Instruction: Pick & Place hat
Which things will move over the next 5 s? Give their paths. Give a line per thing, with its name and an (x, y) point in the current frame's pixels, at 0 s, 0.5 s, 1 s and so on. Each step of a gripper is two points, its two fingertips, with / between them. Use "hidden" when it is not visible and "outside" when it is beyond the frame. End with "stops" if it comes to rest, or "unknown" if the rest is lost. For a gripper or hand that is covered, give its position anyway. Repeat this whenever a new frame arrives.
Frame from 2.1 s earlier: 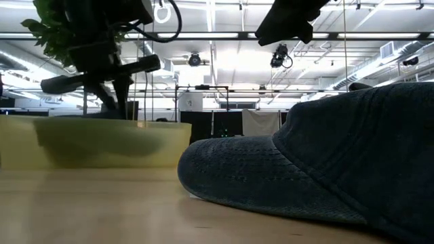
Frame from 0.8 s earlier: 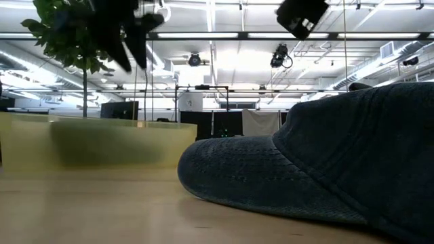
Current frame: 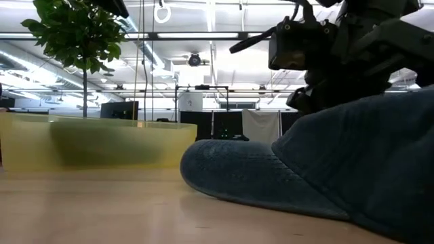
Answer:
dark blue baseball cap: (341, 165) (232, 69) (204, 74) (196, 81) (196, 85) (204, 85) (213, 85) (202, 78) (191, 70) (177, 71) (163, 72)
robot's left gripper: (129, 16)/(122, 14) (131, 14)/(128, 9) (168, 12)/(167, 7) (193, 52)/(193, 54) (185, 63)/(184, 65) (168, 57)/(168, 58) (135, 30)/(135, 30) (170, 39)/(171, 41) (184, 29)/(186, 31) (172, 51)/(174, 54) (168, 54)/(168, 57)
robot's right gripper: (312, 167)/(308, 166) (232, 57)/(232, 57) (205, 50)/(205, 50) (203, 62)/(204, 62) (198, 63)/(198, 63) (206, 66)/(207, 66) (218, 65)/(218, 66) (199, 51)/(199, 51) (202, 57)/(202, 57) (193, 48)/(194, 48) (178, 36)/(178, 36)

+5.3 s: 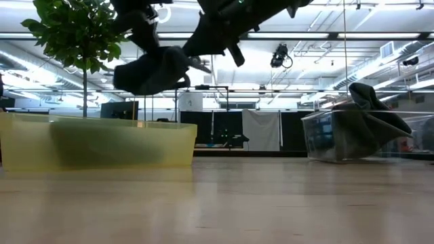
dark blue baseball cap: (155, 72) (92, 80) (84, 91) (100, 115) (98, 117) (99, 118) (102, 123) stops
translucent yellow plastic bin: (97, 143) (97, 143) (97, 143) (101, 143) (111, 143) (116, 143) stops
dark fabric hat: (103, 144) (103, 144) (106, 144) (113, 146) (122, 147) (126, 147) stops
robot's left gripper: (164, 58)/(164, 58) (116, 65)/(115, 65) (110, 96)/(110, 97) (118, 111)/(118, 111) (134, 103)/(134, 103) (110, 130)/(110, 131) (130, 118)/(121, 126) (126, 65)/(116, 69) (89, 30)/(85, 25) (90, 20)/(87, 13) outside
robot's right gripper: (182, 51)/(184, 53) (214, 86)/(218, 88) (217, 88)/(219, 89) (216, 87)/(219, 89) (216, 87)/(219, 89) (216, 87)/(219, 89) (216, 87)/(219, 89) (217, 84)/(221, 86) (254, 43)/(257, 44) (281, 42)/(278, 46) (307, 40)/(305, 44)

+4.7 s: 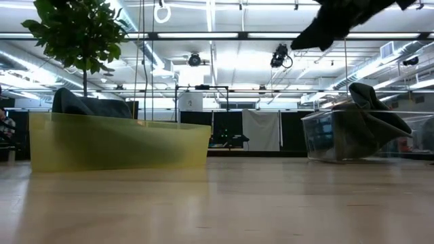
robot's left gripper: outside (103, 4)/outside (108, 20)/(108, 13) (105, 29)/(105, 22) (113, 60)/(113, 54) (114, 68)/(114, 61) (114, 69)/(114, 62) (114, 69)/(114, 63) (115, 65)/(111, 60) (115, 59)/(110, 54) (115, 58)/(110, 52)
robot's right gripper: (290, 45)/(289, 47) (317, 45)/(315, 48) (329, 62)/(328, 65) (336, 63)/(335, 66) (337, 64)/(336, 67) (331, 77)/(330, 79) (330, 74)/(329, 77) stops

